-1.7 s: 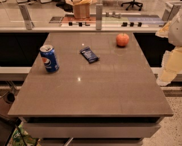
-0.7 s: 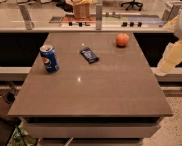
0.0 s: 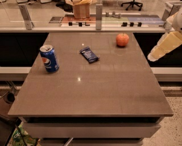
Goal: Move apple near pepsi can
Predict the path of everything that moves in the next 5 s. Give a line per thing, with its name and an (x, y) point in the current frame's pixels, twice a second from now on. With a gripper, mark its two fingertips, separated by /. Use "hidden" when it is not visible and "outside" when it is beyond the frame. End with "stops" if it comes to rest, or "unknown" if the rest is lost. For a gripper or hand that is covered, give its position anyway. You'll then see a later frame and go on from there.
robot gripper: (150, 58)/(167, 20) (143, 53)/(163, 22) (138, 49)/(160, 24) (134, 44)/(155, 24) (133, 43)/(153, 23) (129, 44)/(149, 26) (125, 45)/(144, 29) (120, 45)/(137, 31) (116, 45)/(131, 32) (114, 43)/(122, 34) (113, 43)/(119, 35)

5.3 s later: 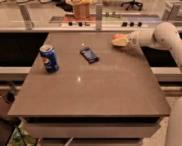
red apple: (119, 40) (118, 40) (119, 39) (119, 37) (118, 36) (112, 39) (104, 42) (94, 48) (83, 55) (76, 61) (71, 67)
robot gripper: (113, 42)/(118, 36) (112, 42)/(117, 36) (113, 41)/(118, 34) (113, 39)/(118, 32) (111, 38)/(117, 31) (105, 42)/(111, 33) (97, 46)/(103, 37) (87, 53)/(92, 43) (76, 60)/(81, 49) (68, 66)/(74, 55) (63, 72)/(69, 60)

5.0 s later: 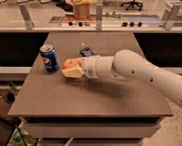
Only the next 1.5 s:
robot gripper: (63, 72)/(69, 60) (62, 71)/(69, 60) (62, 71)/(68, 60) (59, 78)/(75, 57)

